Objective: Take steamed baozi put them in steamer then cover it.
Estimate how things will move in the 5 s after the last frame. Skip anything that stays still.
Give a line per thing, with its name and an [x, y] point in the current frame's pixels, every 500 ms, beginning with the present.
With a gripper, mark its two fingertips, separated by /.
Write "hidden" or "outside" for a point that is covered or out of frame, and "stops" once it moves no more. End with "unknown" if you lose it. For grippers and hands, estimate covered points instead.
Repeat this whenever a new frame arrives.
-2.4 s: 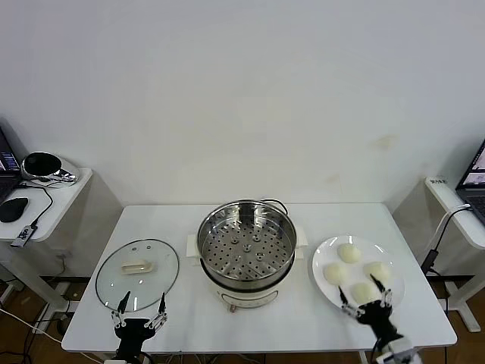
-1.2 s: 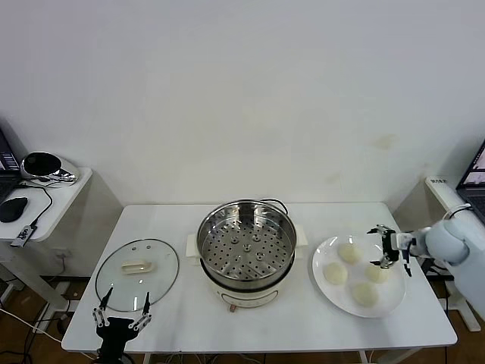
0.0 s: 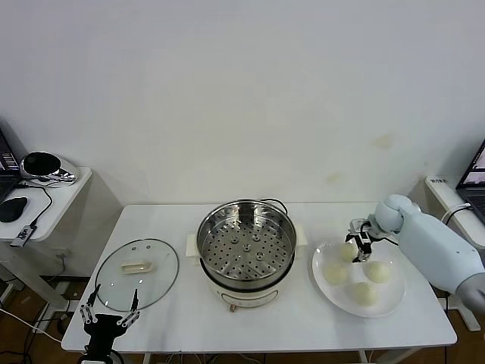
white baozi: [349, 253] [349, 250] [344, 231] [309, 199] [259, 208] [245, 219] [244, 223] stops
robot's left gripper: [100, 285]/[137, 290] [99, 284]/[135, 289] [101, 280]/[137, 286] [97, 278]/[133, 283] [88, 278]/[125, 282] [86, 278]/[124, 281] [86, 277]/[124, 280] [82, 276]/[121, 278] [85, 272]/[123, 275] [85, 270]/[123, 274] [78, 273]/[118, 276]
robot's right gripper: [350, 244]/[355, 263] [351, 246]/[356, 260] [348, 223]/[352, 238] [305, 190]/[313, 206] [250, 204]/[264, 216] [240, 216]/[256, 224] [239, 220]/[259, 226] [236, 210]/[262, 222] [290, 198]/[307, 224] [340, 224]/[351, 253] [349, 250]/[359, 278]

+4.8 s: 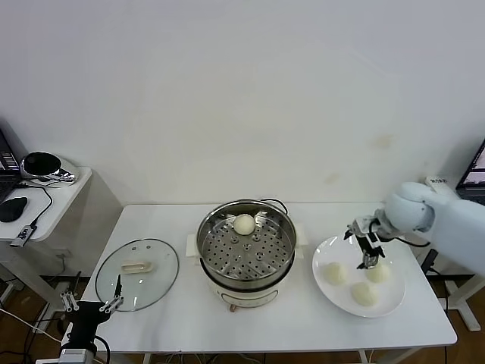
white baozi: [335, 273] [335, 273] [335, 273] [339, 266] [333, 233] [292, 217] [235, 223] [224, 240] [221, 244] stops
robot's right gripper: [348, 242]/[359, 269] [343, 258]/[353, 284] [334, 262]/[341, 285] [336, 263]/[341, 280] [342, 227]/[347, 245] [285, 195]/[289, 215] [236, 216]/[239, 235] [225, 232]/[227, 251] [223, 229]/[225, 256] [269, 215]/[277, 243] [346, 234]/[359, 263]

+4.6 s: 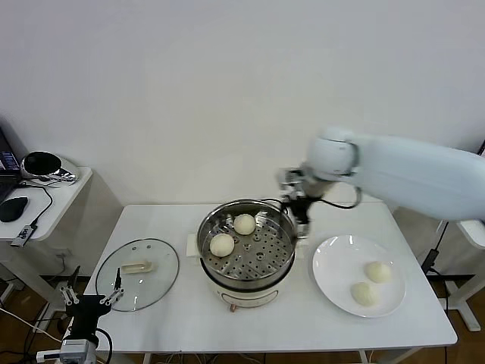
white baozi: [365, 293] [365, 293] [365, 293] [365, 293] [365, 293] [366, 283] [346, 236] [296, 229] [252, 235] [251, 249] [251, 263]
robot's left gripper: [80, 267]/[119, 269] [81, 269]/[121, 271] [81, 271]/[120, 273] [80, 272]/[119, 274] [79, 272]/[118, 274] [79, 271]/[118, 273] [79, 268]/[119, 271] [72, 270]/[112, 272] [65, 271]/[107, 271] stops
robot's right gripper: [286, 216]/[295, 244] [354, 240]/[367, 269] [372, 269]/[385, 297] [368, 280]/[380, 308] [366, 284]/[374, 306] [367, 278]/[373, 296] [352, 230]/[358, 248] [286, 202]/[297, 220] [244, 233]/[261, 246] [243, 256]/[262, 264] [238, 259]/[266, 268]

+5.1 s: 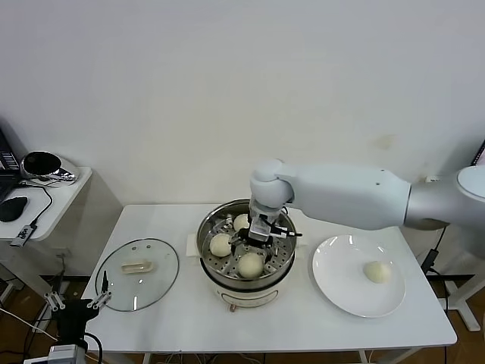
white baozi: [377, 271] [377, 271] [377, 271] [377, 271] [377, 271] [378, 269] [379, 267] [350, 240] [317, 215] [298, 225] [279, 235]
robot's left gripper: [63, 272]/[105, 272] [65, 268]/[106, 269] [75, 267]/[114, 269] [74, 269]/[114, 272] [69, 270]/[109, 272] [68, 272]/[108, 274] [67, 271]/[108, 273] [73, 268]/[113, 271] stops
robot's right gripper: [237, 257]/[266, 266] [261, 226]/[287, 245] [336, 220]/[349, 248] [376, 247]/[386, 275] [384, 254]/[391, 281] [377, 261]/[382, 283] [379, 263]/[383, 279] [368, 235]/[371, 253] [310, 204]/[314, 224] [272, 216]/[275, 235] [272, 230]/[274, 248]

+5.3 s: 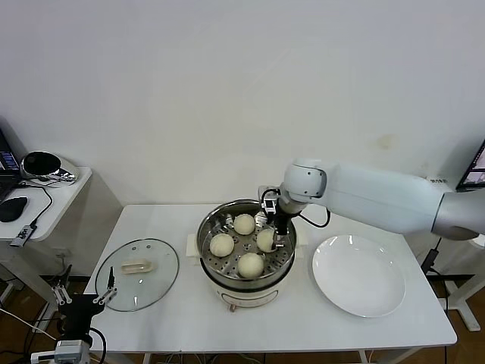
glass lid with cream handle: [137, 275] [137, 275] [137, 275] [137, 275] [137, 275] [137, 275] [137, 275] [137, 275] [137, 275] [137, 275] [128, 272]
robot's left gripper: [71, 266]/[112, 268] [71, 265]/[112, 266] [73, 266]/[113, 267] [82, 267]/[122, 267] [87, 263]/[119, 273] [113, 260]/[126, 277] [127, 254]/[134, 271] [132, 248]/[136, 266] [131, 241]/[135, 259] [133, 244]/[135, 256] [132, 250]/[133, 252]
robot's right gripper: [272, 226]/[275, 250] [274, 210]/[276, 238] [289, 181]/[277, 210] [345, 183]/[316, 201] [424, 233]/[388, 235] [447, 274]/[410, 268] [458, 291]/[420, 283] [463, 298]/[424, 290] [461, 301]/[422, 293] [459, 304]/[421, 295] [454, 303]/[417, 295]

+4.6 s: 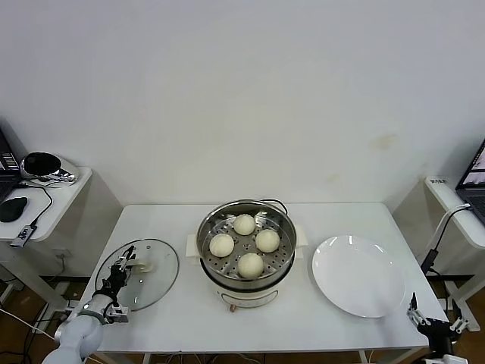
glass lid with cream handle: [137, 275] [125, 271] [130, 263] [160, 248] [190, 233] [226, 234] [243, 238] [247, 240] stops
robot's left gripper: [134, 246]/[136, 255] [130, 249]/[130, 251] [100, 238]/[101, 240] [111, 213]/[112, 214] [181, 201]/[181, 203] [224, 201]/[224, 203] [243, 206]/[243, 208] [247, 209]/[247, 211] [248, 209]/[249, 213] [240, 208]/[243, 225] [203, 232]/[228, 254]
robot's right gripper: [458, 304]/[420, 295] [453, 302]/[416, 294] [445, 298]/[408, 292] [431, 298]/[396, 293] [425, 298]/[390, 293] [420, 299]/[385, 295] [418, 301]/[384, 297] [418, 302]/[383, 298] [418, 303]/[383, 299] [418, 303]/[383, 300] [412, 304]/[378, 302]

